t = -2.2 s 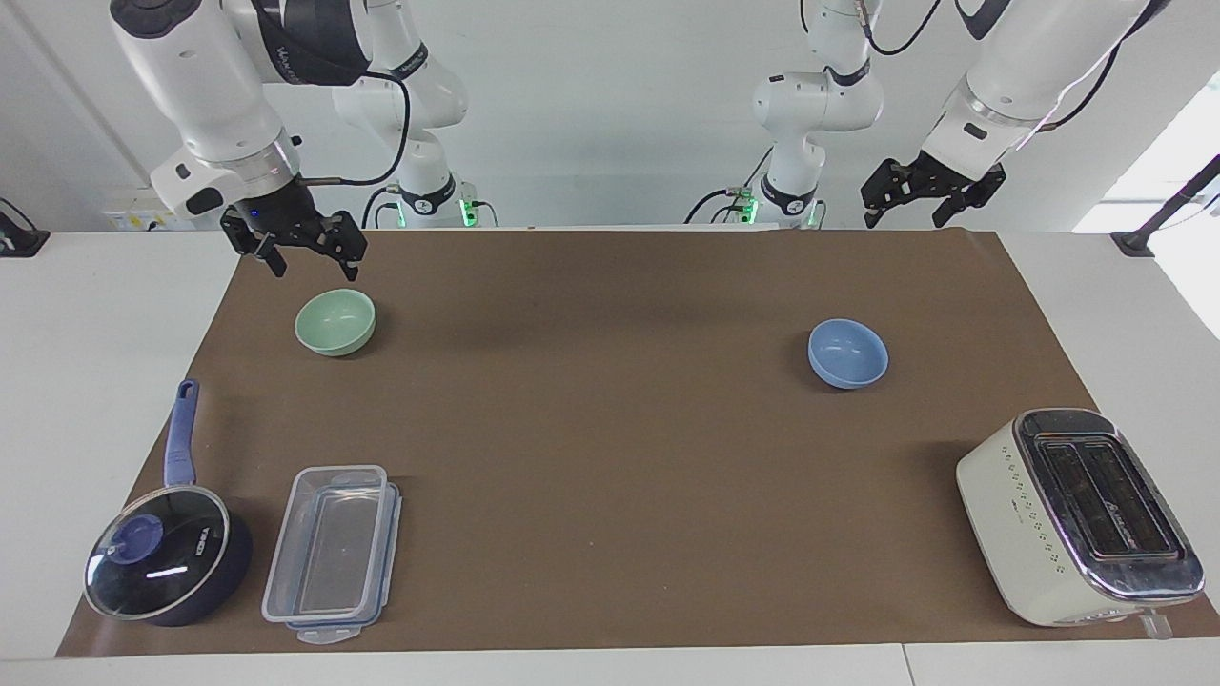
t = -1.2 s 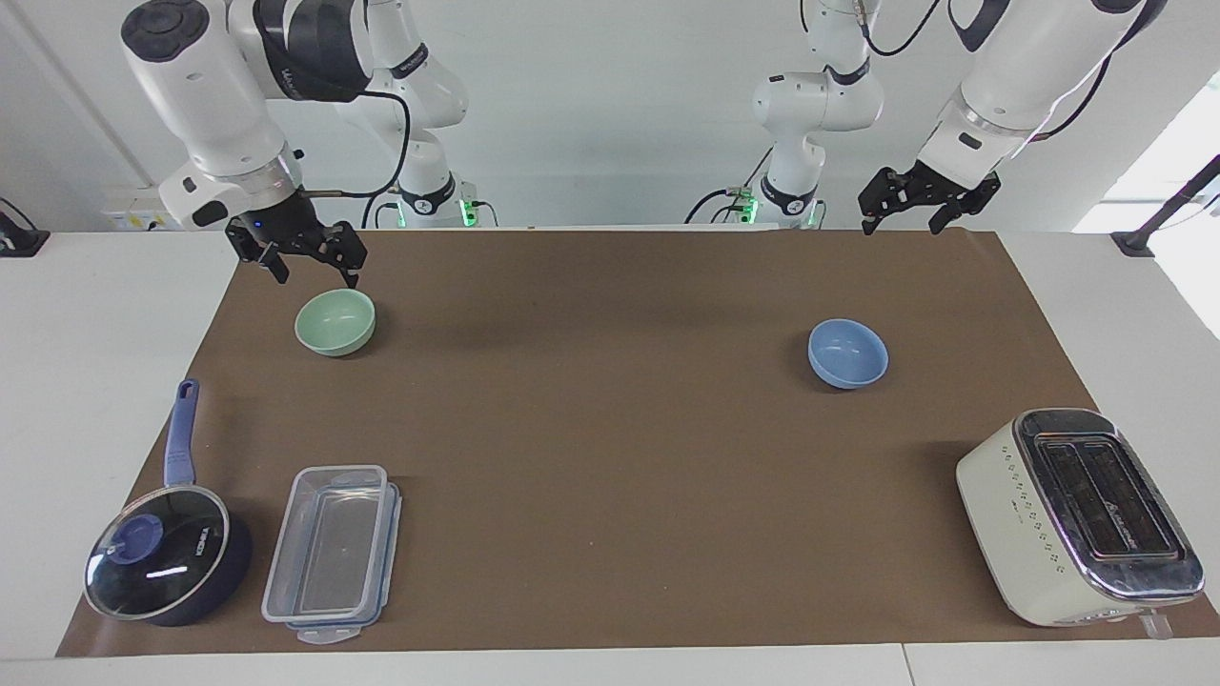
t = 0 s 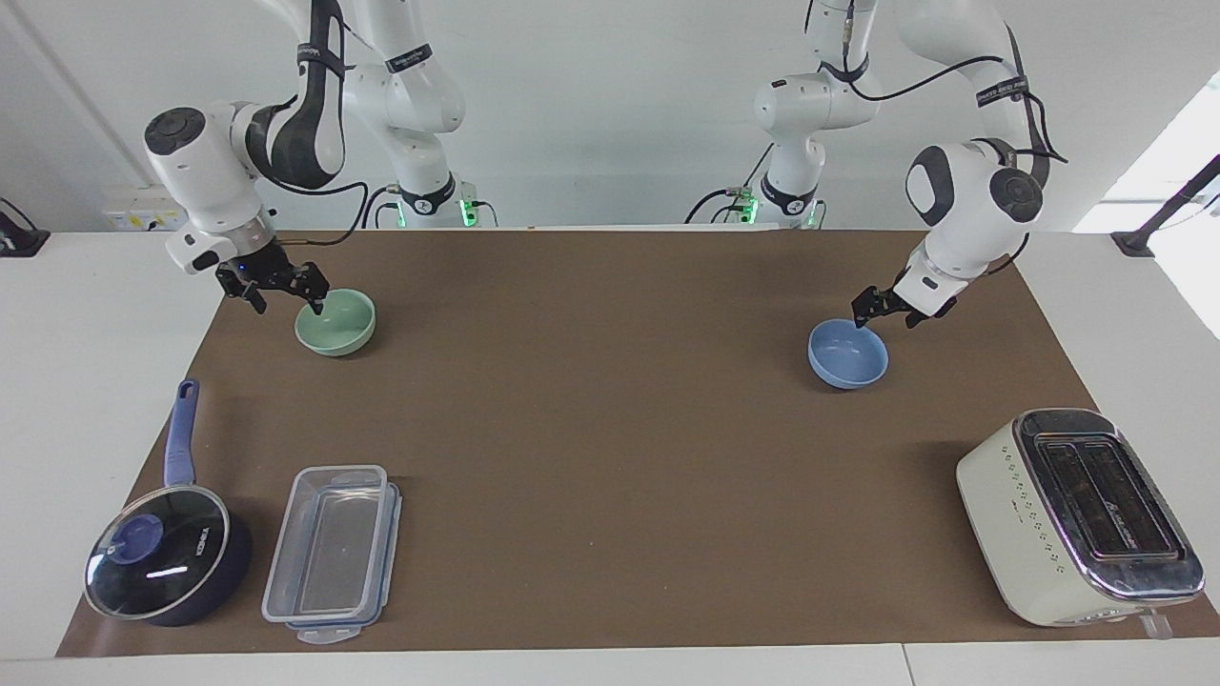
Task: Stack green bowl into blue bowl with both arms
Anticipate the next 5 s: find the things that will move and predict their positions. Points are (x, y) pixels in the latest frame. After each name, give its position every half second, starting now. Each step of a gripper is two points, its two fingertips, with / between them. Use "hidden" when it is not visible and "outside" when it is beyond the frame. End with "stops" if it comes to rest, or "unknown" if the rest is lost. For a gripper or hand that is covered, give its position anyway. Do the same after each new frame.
green bowl: (335, 322) (335, 322) (336, 322) (337, 320) (323, 316) (346, 305) (400, 297) (474, 290) (556, 305) (601, 325) (614, 325)
blue bowl: (848, 353) (848, 353) (847, 352) (837, 350) (719, 337) (634, 332) (618, 336) stops
robot's left gripper: (861, 326)/(908, 326) (852, 339)/(894, 340) (852, 353)/(877, 355) (871, 356)/(874, 356) (749, 340)/(753, 340) (653, 334)/(656, 334) (645, 340)/(650, 340) (652, 334)/(695, 333) (820, 315)/(873, 309) (901, 253)/(962, 249) (898, 263)/(959, 259)
robot's right gripper: (265, 311)/(318, 312) (280, 317)/(329, 318) (283, 324)/(323, 324) (305, 325)/(307, 325) (284, 321)/(287, 321) (294, 312)/(297, 312) (359, 297)/(362, 297) (429, 291)/(432, 291) (521, 305)/(523, 305) (567, 332)/(569, 332) (570, 330)/(572, 330)

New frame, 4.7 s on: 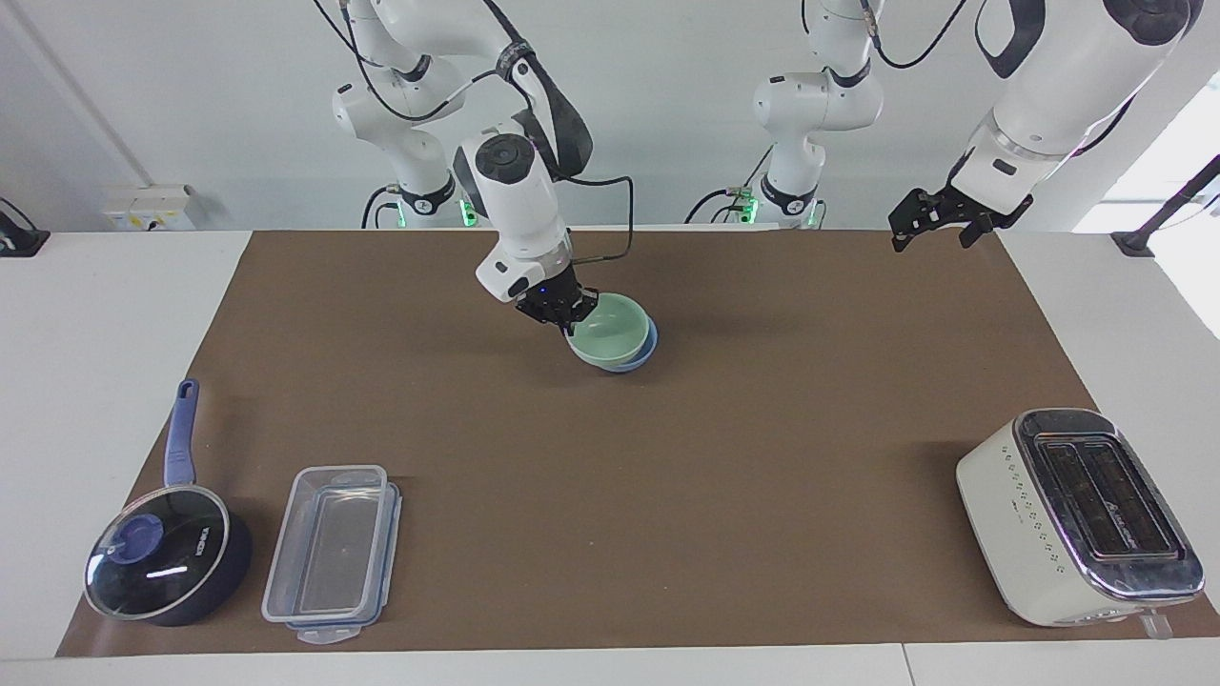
robot's right gripper: (567, 333)/(570, 333) (576, 329)/(579, 329) (576, 334)/(579, 334) (583, 330)/(586, 330) (577, 331)/(592, 330) (515, 314)/(567, 311) (435, 307)/(490, 304) (348, 309)/(403, 314) (309, 294)/(367, 301) (282, 275)/(345, 284) (278, 270)/(343, 280)

